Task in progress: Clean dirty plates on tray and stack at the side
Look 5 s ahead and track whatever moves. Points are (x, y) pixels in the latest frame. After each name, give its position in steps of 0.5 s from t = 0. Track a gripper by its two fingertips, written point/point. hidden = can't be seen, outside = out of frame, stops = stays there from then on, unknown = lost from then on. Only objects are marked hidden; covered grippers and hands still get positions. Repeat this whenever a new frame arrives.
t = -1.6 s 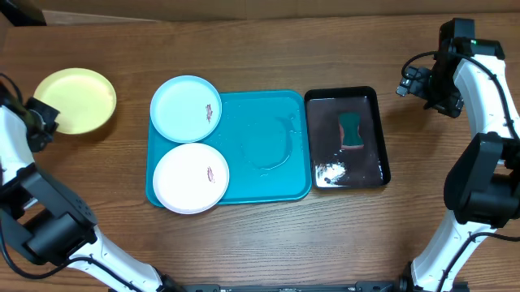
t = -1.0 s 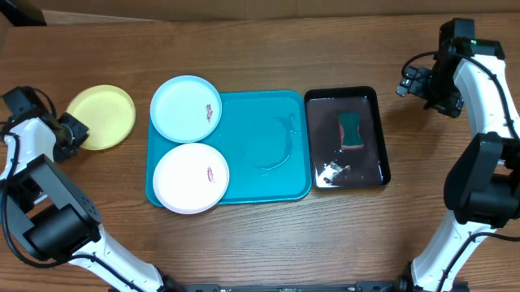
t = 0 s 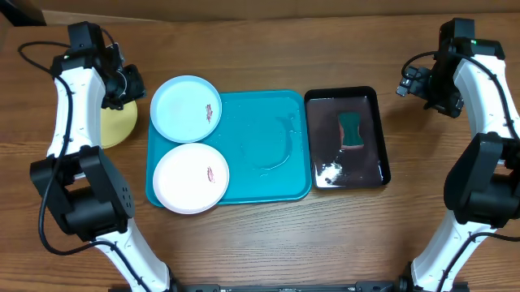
light blue plate: (186, 109) (187, 109) (187, 109) (195, 109) (219, 110) (247, 113) (256, 114) (256, 114) (256, 114) (256, 114) (257, 120)
robot's left gripper: (129, 99)/(144, 92) (144, 116)/(154, 112) (149, 119)/(158, 115) (157, 119)/(164, 116) (184, 122)/(190, 120) (216, 125)/(224, 125) (218, 128)/(227, 127) (217, 128)/(227, 127) (215, 124)/(225, 123) (215, 118)/(225, 117) (219, 126)/(220, 126)

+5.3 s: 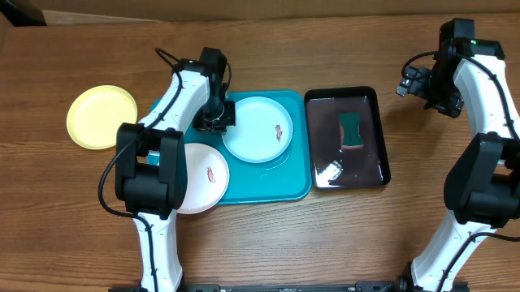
robot's right gripper: (402, 95)/(439, 110) (399, 84)/(434, 101) (358, 115)/(380, 124) (340, 126)/(364, 124) (341, 132)/(358, 131) (343, 137)/(354, 137) (350, 130)/(351, 130) (352, 132)/(352, 132) (353, 138)/(353, 138) (348, 143)/(349, 143) (344, 128)/(345, 128)

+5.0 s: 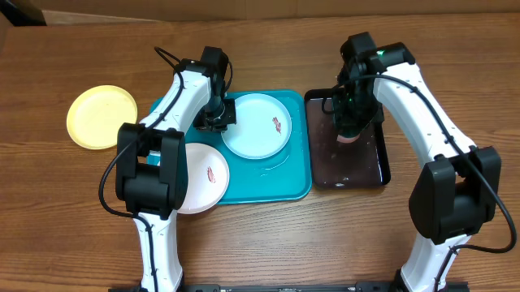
green and pink sponge: (348, 127) (329, 114) (310, 101) (270, 115) (272, 122) (272, 125) (274, 125) (274, 127) (269, 132) (281, 112) (330, 109)
robot's right gripper: (344, 128)/(345, 128) (342, 143)/(343, 143) (303, 101)/(304, 101) (277, 112)/(277, 111) (283, 122)/(283, 122) (279, 123)/(285, 121) (286, 120)/(287, 119) (285, 123)/(285, 123) (264, 138)/(265, 138) (266, 107)/(267, 107) (342, 113)/(343, 113)

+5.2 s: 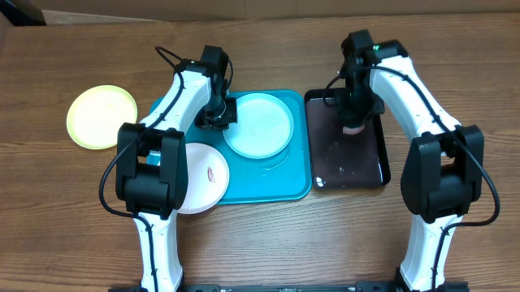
light blue plate: (258, 126) (258, 126) (259, 125) (274, 118) (292, 108) (310, 99) (342, 79) (340, 74) (336, 90) (239, 87) (142, 84)
green and pink sponge: (353, 118) (351, 129) (350, 128) (350, 127) (350, 127) (350, 127) hidden hidden hidden hidden (350, 127)
robot's left gripper: (223, 131)/(224, 130) (219, 130)/(227, 130) (225, 130)/(225, 130) (222, 109)/(222, 109) (249, 78)/(249, 78) (289, 78)/(290, 78) (324, 78)/(324, 78) (322, 75)/(322, 75) (313, 85)/(313, 85) (252, 84)/(252, 84) (125, 89)/(125, 89)
robot's right gripper: (351, 121)/(351, 121) (348, 106)/(368, 105) (395, 94)/(434, 103) (402, 93)/(442, 104) stops

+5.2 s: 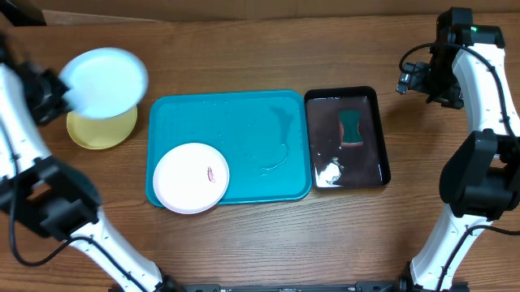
light blue plate: (103, 83) (73, 105) (94, 112) (102, 117) stops
white plate: (191, 178) (191, 178) (191, 178) (191, 178) (191, 178) (191, 178) (191, 178) (194, 176) (224, 150) (234, 141) (237, 138)
robot's left gripper: (69, 109)/(69, 109) (45, 131)/(45, 130) (54, 139)/(67, 124) (70, 155)/(91, 128) (111, 150)/(147, 130) (138, 194)/(158, 182) (148, 195)/(157, 189) (158, 196)/(159, 196) (192, 164)/(192, 164) (210, 165)/(210, 164) (207, 158)/(207, 158)

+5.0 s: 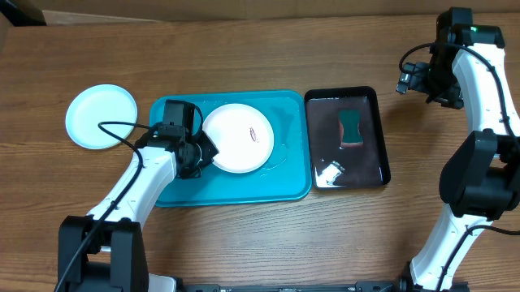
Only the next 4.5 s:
white plate: (237, 138) (238, 143) (240, 144) stops
robot's left gripper: (207, 158)/(207, 158) (207, 160)/(207, 160) (207, 162)/(207, 162) (210, 166)/(211, 166) (207, 170)/(216, 165) stops
robot's right gripper: (402, 93)/(442, 104) (387, 86)/(421, 100) (343, 86)/(377, 97) (324, 111)/(352, 110) (337, 128)/(359, 127) (337, 123)/(359, 122) (339, 128)/(361, 128) (339, 129)/(361, 129) (339, 129)/(355, 130) (339, 128)/(353, 128)

